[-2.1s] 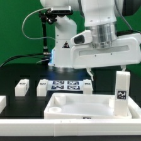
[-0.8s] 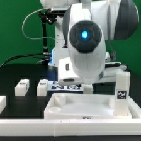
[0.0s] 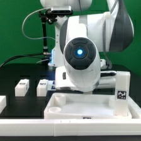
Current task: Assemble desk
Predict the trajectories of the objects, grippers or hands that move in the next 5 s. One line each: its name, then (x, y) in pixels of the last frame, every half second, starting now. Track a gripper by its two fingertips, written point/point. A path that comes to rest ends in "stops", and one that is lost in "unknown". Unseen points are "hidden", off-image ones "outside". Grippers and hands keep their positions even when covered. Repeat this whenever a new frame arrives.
white tagged desk leg: (88, 87) (88, 87) (85, 82) (82, 77) (77, 72) (68, 69) (56, 65) (48, 65) (56, 72) (49, 71) (48, 73)
gripper: (79, 90)/(97, 88) (84, 89)/(92, 89) (84, 86)/(92, 85) (74, 72)/(83, 71) (71, 66)/(80, 64) (62, 65)/(73, 64) (47, 51)/(59, 50) (43, 55)/(55, 55) (56, 62)/(69, 61) (45, 59)/(57, 59) (45, 63)/(57, 62)

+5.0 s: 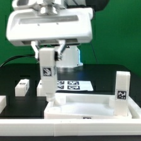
white tagged desk leg: (48, 73) (54, 81) (53, 84) (54, 87) (56, 90) stops
white tagged desk leg: (122, 95) (122, 95) (121, 95) (122, 94) (122, 94) (123, 93) (123, 93) (123, 93) (123, 93) (124, 93) (126, 93)
gripper: (45, 63)/(57, 62) (50, 71)/(62, 71) (47, 71)/(59, 71) (48, 75)/(59, 75) (50, 79)/(62, 79) (45, 79)/(66, 79) (43, 78)/(69, 79) (46, 75)/(73, 74) (47, 82)/(73, 79) (49, 82)/(71, 79) (56, 81)/(65, 81)

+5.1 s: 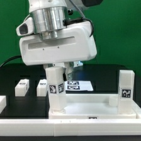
white tagged desk leg: (56, 90) (59, 91) (61, 92) (61, 93) (61, 93) (62, 93) (63, 93) (62, 93) (61, 94) stops
gripper: (56, 81)/(65, 81) (65, 82)/(68, 83) (68, 82)/(71, 84) (55, 80)/(75, 79) (50, 82)/(77, 79) (57, 81)/(70, 80) (64, 81)/(70, 82) (70, 81)/(72, 84) (53, 81)/(74, 79) (49, 83)/(75, 79) (50, 87)/(71, 85)

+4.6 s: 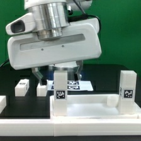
white tagged desk leg: (127, 94) (127, 94) (128, 94) (128, 94) (128, 94) (128, 94) (128, 94) (128, 94) (128, 94) (130, 95) (130, 96)
gripper: (47, 85)/(74, 81) (51, 87)/(69, 85) (53, 86)/(63, 87) (63, 85)/(64, 88) (56, 85)/(69, 88) (50, 87)/(73, 86) (51, 87)/(79, 84) (55, 86)/(68, 86) (61, 84)/(66, 87) (63, 84)/(62, 88) (64, 84)/(62, 88)

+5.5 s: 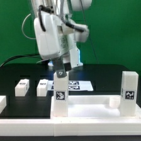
white tagged desk leg: (61, 95) (61, 95) (61, 95) (61, 95) (61, 95) (61, 95) (61, 94) (61, 94) (61, 95) (66, 95) (78, 95)
white tagged desk leg: (129, 95) (129, 95) (129, 95) (129, 95) (129, 95) (129, 95) (128, 94) (128, 94) (128, 94) (119, 87) (114, 82)
white desk top: (92, 110) (92, 110) (92, 110) (92, 110) (92, 110) (92, 109) (92, 108) (92, 109) (92, 109) (84, 106) (81, 104)
gripper: (67, 71)/(62, 77) (68, 72)/(64, 78) (93, 70)/(96, 77) (94, 73)/(97, 80) (84, 91)/(86, 99) (88, 95)/(91, 105) (89, 99)/(90, 101) (90, 99)/(90, 100) (89, 99)/(89, 100) (70, 97)/(71, 98) (66, 98)/(68, 98)

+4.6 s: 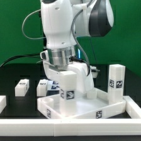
white tagged desk leg: (68, 95) (81, 95) (113, 91) (116, 82) (109, 81) (103, 80) (95, 79) (111, 81) (117, 83) (116, 84) (116, 84)
white tagged desk leg: (116, 85) (114, 82) (104, 77) (83, 73) (68, 75) (52, 77) (41, 79) (55, 80) (61, 81) (59, 84) (59, 84)
white desk top: (82, 105) (81, 104) (91, 102) (86, 99) (81, 101) (77, 102) (70, 103) (84, 105) (91, 108) (90, 110) (90, 110)
white tagged desk leg: (43, 88) (43, 88) (43, 88) (43, 88) (41, 88) (40, 88) stops
gripper: (69, 97)/(71, 98) (65, 98)/(67, 98) (63, 102)/(66, 101) (60, 102)/(62, 101) (60, 102)/(61, 101) (69, 106)/(69, 105) (69, 111)/(68, 110) (85, 114)/(85, 113) (94, 118)/(93, 117) (94, 122)/(92, 113) (93, 124)/(90, 112)

